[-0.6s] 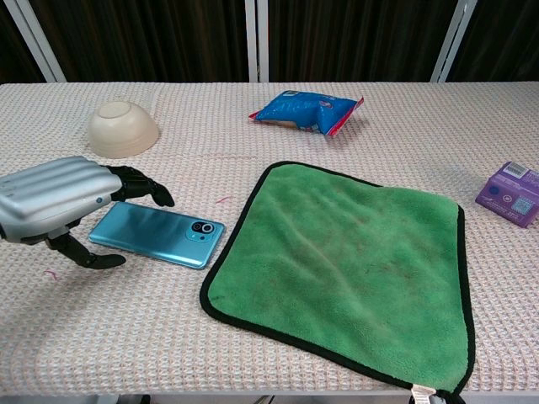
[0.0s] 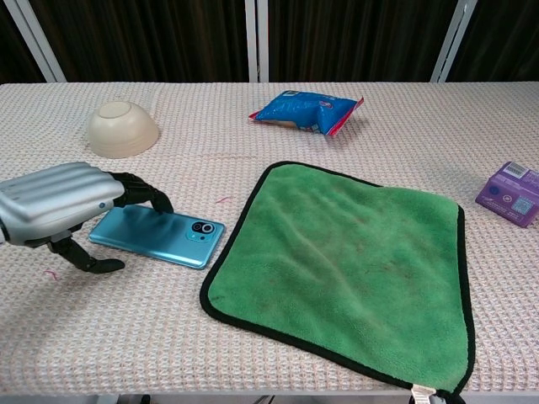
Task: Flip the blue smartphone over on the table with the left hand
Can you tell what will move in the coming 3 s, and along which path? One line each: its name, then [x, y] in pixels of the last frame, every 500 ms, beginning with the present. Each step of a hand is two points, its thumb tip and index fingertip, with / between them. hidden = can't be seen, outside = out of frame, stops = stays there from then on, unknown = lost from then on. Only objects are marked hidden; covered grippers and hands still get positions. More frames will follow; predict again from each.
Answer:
blue smartphone: [157, 234] [157, 233] [160, 224] [163, 202] [161, 210] [173, 205] [174, 205]
robot hand: [123, 265]/[170, 211] [129, 262]/[175, 212] [145, 240]/[181, 205] [158, 198]/[180, 190] [148, 208]/[188, 190] [141, 173]/[207, 133] [160, 139]/[208, 79]

